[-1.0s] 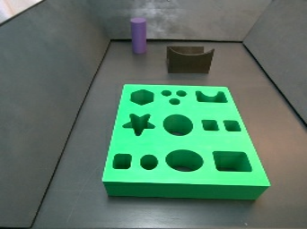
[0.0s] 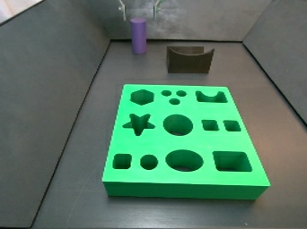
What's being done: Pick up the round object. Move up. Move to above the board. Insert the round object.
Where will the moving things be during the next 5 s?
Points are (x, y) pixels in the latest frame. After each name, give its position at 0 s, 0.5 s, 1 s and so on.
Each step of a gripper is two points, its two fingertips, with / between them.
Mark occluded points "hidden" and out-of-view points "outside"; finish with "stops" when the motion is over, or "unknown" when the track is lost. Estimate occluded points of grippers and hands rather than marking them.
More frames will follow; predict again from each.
purple cylinder: (139, 36) (140, 36) (141, 35) (145, 33) (145, 23) (147, 8) hidden hidden hidden hidden (144, 1)
gripper: (154, 20)/(128, 20) (148, 27)/(134, 27) (148, 26)/(136, 26) (151, 24)/(140, 25) (152, 13)/(140, 13) outside outside outside outside outside outside

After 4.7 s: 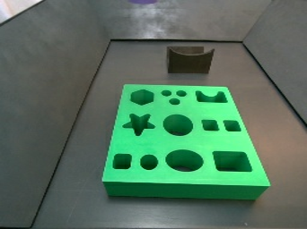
purple cylinder: (142, 0) (145, 1) (148, 2) (166, 16) (179, 41) (187, 71) (194, 86) (191, 95) (185, 99) (185, 104) (187, 118)
green shape board: (180, 136) (180, 136) (180, 136) (180, 136) (180, 136) (180, 136) (180, 136) (180, 136) (180, 136) (183, 137) (187, 138)
gripper: outside outside outside outside (197, 19)/(167, 19) (203, 55)/(176, 56) (209, 73)/(184, 75) (202, 86)/(179, 88) (195, 86)/(172, 88) (198, 91)/(175, 94) (198, 108)/(177, 111)

